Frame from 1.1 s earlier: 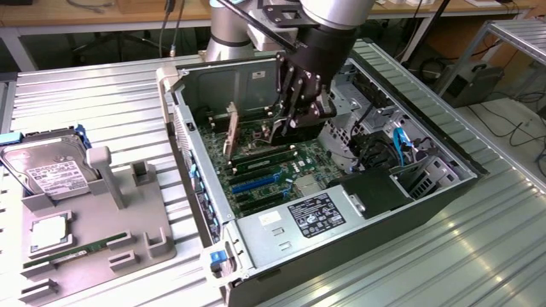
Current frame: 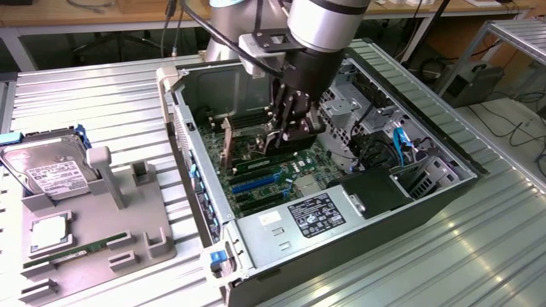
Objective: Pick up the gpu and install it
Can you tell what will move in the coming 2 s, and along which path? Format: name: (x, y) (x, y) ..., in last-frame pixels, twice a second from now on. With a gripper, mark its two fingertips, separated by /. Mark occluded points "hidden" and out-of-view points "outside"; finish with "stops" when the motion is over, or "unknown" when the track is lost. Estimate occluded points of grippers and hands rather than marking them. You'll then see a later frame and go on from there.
graphics card with metal bracket: (268, 143) (265, 150) (264, 154) (263, 157) (261, 159)
gripper: (278, 137)/(282, 145) (277, 141)/(281, 149) (276, 144)/(280, 152) (276, 148)/(279, 156) (275, 151)/(279, 159)

